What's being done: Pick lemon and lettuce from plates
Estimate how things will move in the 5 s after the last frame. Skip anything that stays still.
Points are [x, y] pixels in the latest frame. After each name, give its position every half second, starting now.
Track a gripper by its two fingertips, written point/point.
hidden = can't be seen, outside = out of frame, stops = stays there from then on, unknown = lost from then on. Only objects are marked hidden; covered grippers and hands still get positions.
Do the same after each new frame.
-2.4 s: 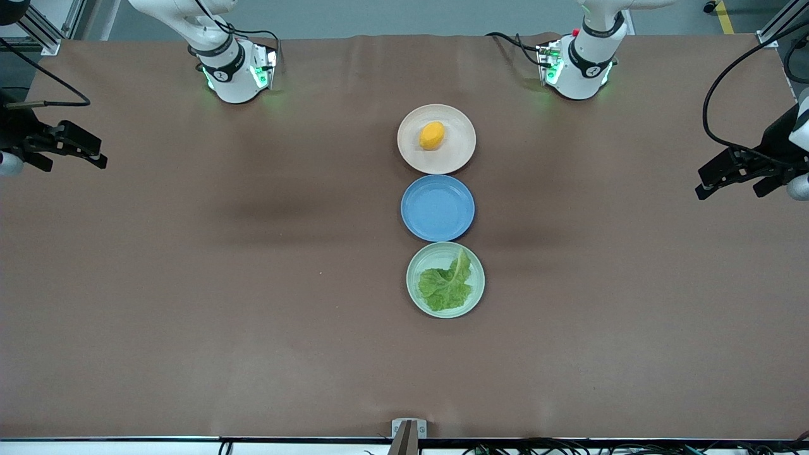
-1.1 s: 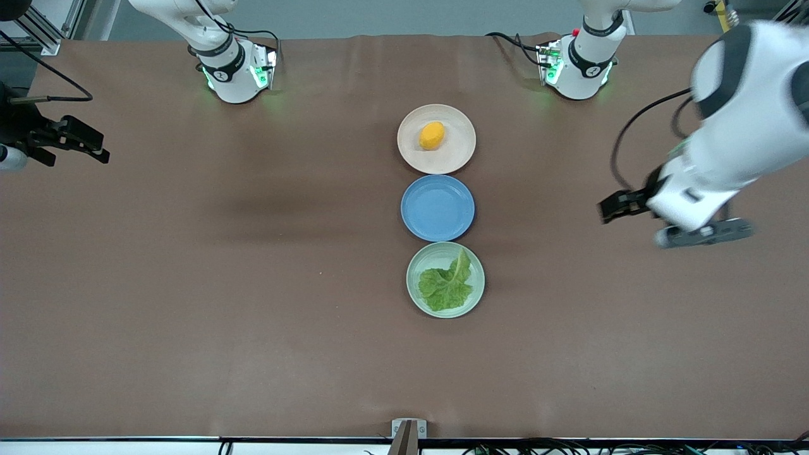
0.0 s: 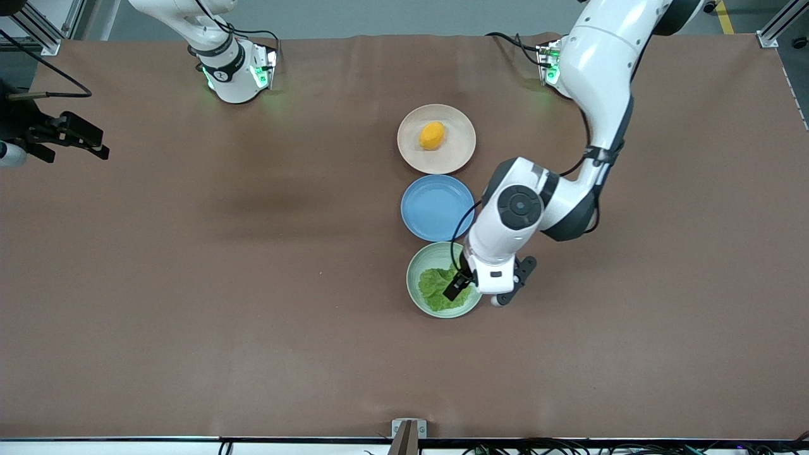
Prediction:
yellow lemon: [432, 135] [432, 135] [432, 135] [432, 135] [432, 135] [432, 135] [431, 138] [430, 139] [426, 145] [422, 151] [360, 196]
green lettuce leaf: [446, 283] [446, 283] [446, 283] [446, 283] [446, 284] [445, 286] [450, 278] [506, 266] [536, 257] [566, 248] [574, 245]
robot's left gripper: [450, 294]/[472, 267] [436, 292]/[454, 265] [433, 294]/[451, 268] [429, 289]/[444, 267] [431, 285]/[438, 275] [432, 283]/[434, 281] [440, 273]/[441, 271] [499, 259]/[500, 257] [550, 243]/[551, 242] [565, 243]/[566, 241] [567, 241]/[568, 240]
robot's right gripper: [57, 158]/[107, 155] [87, 172]/[134, 168] [191, 153]/[234, 160] [319, 119]/[356, 132] [395, 119]/[426, 133] [412, 126]/[439, 139] [417, 130]/[442, 145] [418, 130]/[442, 145] [420, 130]/[440, 142] [419, 142]/[436, 152] [358, 185]/[380, 194]

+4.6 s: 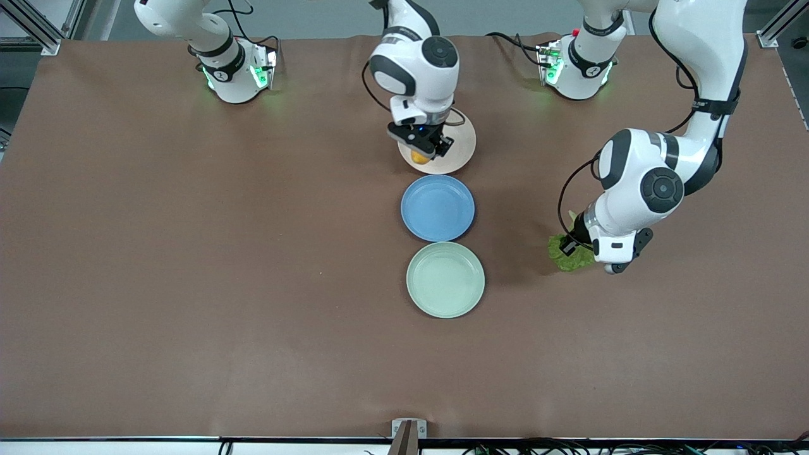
yellow lemon: [421, 152] [346, 207] [268, 234] [246, 236] [224, 238] [220, 239] [225, 240] stops
robot's left gripper: [564, 243]/[566, 242] [568, 241]/[569, 239] [569, 237]/[571, 235] [569, 251]/[588, 236] [580, 238]/[613, 229] [621, 220]/[661, 220] [660, 200]/[706, 200] [677, 183]/[728, 183] [686, 179]/[737, 179] [693, 179]/[744, 179] [695, 180]/[746, 179]
robot's right gripper: [415, 146]/[433, 156] [339, 199]/[361, 206] [254, 228]/[278, 229] [221, 233]/[243, 231] [214, 237]/[236, 234] [209, 239]/[230, 236] [221, 240]/[241, 236] [220, 241]/[240, 237] [219, 241]/[240, 237] [200, 243]/[233, 236] [150, 241]/[186, 236]

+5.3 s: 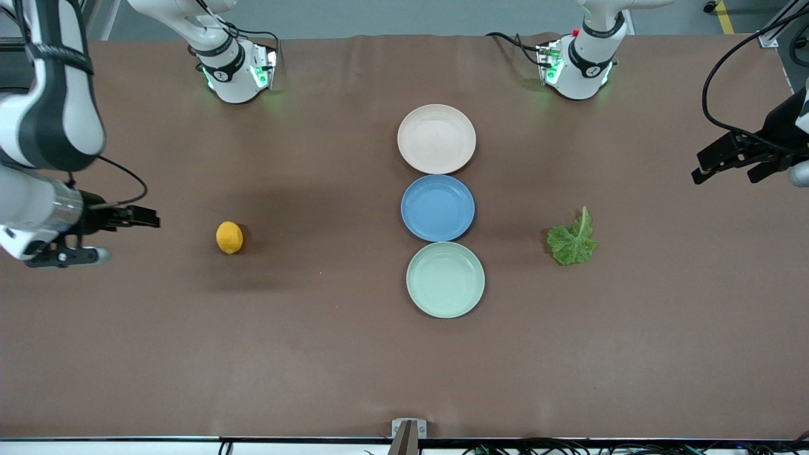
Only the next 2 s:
robot's right gripper: [116, 226]/[156, 223] [66, 212]/[112, 211] [66, 200]/[113, 198] [58, 201]/[106, 199] [56, 188]/[105, 186]

